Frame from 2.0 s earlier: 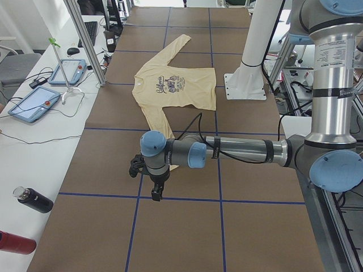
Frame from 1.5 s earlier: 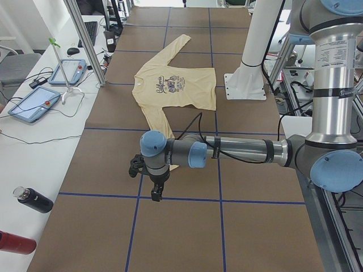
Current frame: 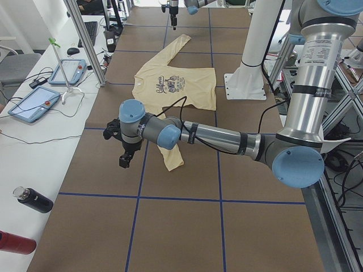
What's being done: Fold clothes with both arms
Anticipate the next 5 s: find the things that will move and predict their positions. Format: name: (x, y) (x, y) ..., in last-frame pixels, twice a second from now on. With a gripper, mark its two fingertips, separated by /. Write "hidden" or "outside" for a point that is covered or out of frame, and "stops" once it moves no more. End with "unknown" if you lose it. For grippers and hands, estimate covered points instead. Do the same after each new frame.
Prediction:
robot's left gripper: (127, 166)/(138, 150) (128, 166)/(139, 151) (130, 164)/(140, 148) (130, 164)/(140, 148) (130, 164)/(140, 148) (131, 163)/(141, 148) (132, 163)/(142, 147) (132, 164)/(142, 147) (133, 164)/(141, 147) (133, 168)/(142, 151) (133, 171)/(141, 154)
robot's right gripper: (175, 30)/(173, 26) (183, 35)/(181, 31) (184, 37)/(182, 33) (185, 38)/(183, 35) (185, 38)/(184, 35) (183, 36)/(183, 35) (181, 32)/(181, 32) (169, 32)/(169, 32) (158, 37)/(158, 37) (147, 45)/(147, 45) (145, 70)/(145, 70)

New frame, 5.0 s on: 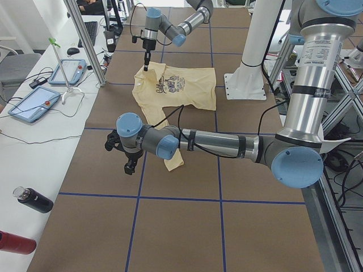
robot's left gripper: (133, 171)/(141, 154) (132, 171)/(141, 154) (132, 171)/(140, 154) (132, 170)/(140, 153) (131, 169)/(139, 152) (138, 169)/(143, 152) (157, 163)/(158, 148) (166, 164)/(165, 150) (169, 169)/(168, 155) (170, 168)/(169, 160) (170, 164)/(170, 164)
robot's right gripper: (146, 71)/(146, 71) (148, 83)/(148, 83) (148, 86)/(148, 86) (147, 90)/(148, 86) (148, 86)/(152, 80) (158, 69)/(160, 62) (168, 49)/(169, 42) (176, 39)/(175, 31) (180, 40)/(180, 33) stops

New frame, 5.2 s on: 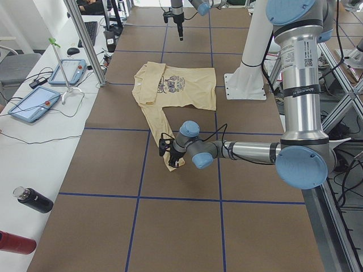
robot's left gripper: (170, 164)/(170, 163) (172, 170)/(171, 159) (172, 172)/(172, 161) (172, 171)/(172, 164) (172, 171)/(172, 164) (172, 171)/(172, 164) (172, 168)/(172, 167) (172, 159)/(172, 159) (170, 129)/(170, 129) (157, 85)/(157, 85) (154, 49)/(154, 49)

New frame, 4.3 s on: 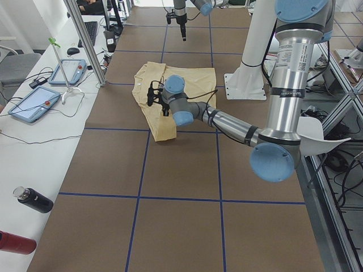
robot's left gripper: (161, 100)/(161, 100) (154, 57)/(154, 56) (154, 46)/(154, 46) (157, 58)/(157, 57) (161, 65)/(161, 65) (164, 63)/(164, 60) (164, 70)/(163, 57) (163, 84)/(161, 71) (167, 88)/(166, 75) (174, 95)/(173, 82) (175, 96)/(175, 82)
robot's right gripper: (185, 41)/(184, 34) (186, 40)/(186, 33) (187, 40)/(186, 33) (187, 41)/(186, 34) (186, 42)/(185, 35) (184, 43)/(183, 36) (184, 44)/(183, 37) (187, 51)/(186, 45) (196, 61)/(195, 55) (204, 67)/(203, 61) (210, 72)/(208, 65)

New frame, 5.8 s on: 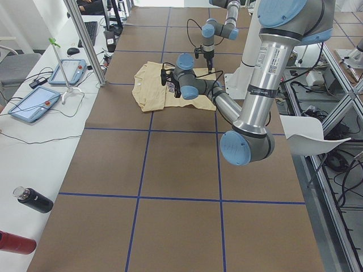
robot's left gripper: (175, 96)/(175, 82) (176, 96)/(175, 82) (176, 96)/(175, 82) (176, 96)/(175, 82) (176, 96)/(175, 83) (179, 101)/(178, 88) (194, 110)/(192, 98) (208, 110)/(205, 98) (213, 111)/(210, 101) (213, 111)/(211, 104) (214, 112)/(212, 106)

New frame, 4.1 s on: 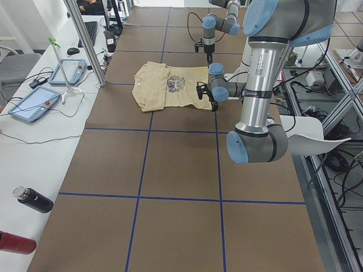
yellow long-sleeve shirt: (172, 87) (172, 87) (172, 87) (172, 87) (172, 86) (176, 86) (182, 86) (177, 87) (172, 88) (169, 89) (166, 90)
robot's left gripper: (213, 111)/(210, 102) (213, 111)/(211, 105) (214, 112)/(212, 106) (213, 108)/(213, 108) (214, 103)/(214, 103) (223, 99)/(223, 99) (233, 95)/(233, 95) (212, 84)/(211, 84) (179, 81)/(179, 81) (159, 86)/(159, 86) (150, 93)/(150, 93)
robot's right gripper: (209, 68)/(209, 68) (209, 68)/(209, 68) (209, 68)/(209, 68) (209, 68)/(209, 68) (210, 66)/(210, 66) (213, 61)/(213, 61) (216, 57)/(216, 57) (200, 54)/(200, 54) (175, 47)/(175, 47) (154, 52)/(154, 52) (148, 59)/(148, 59)

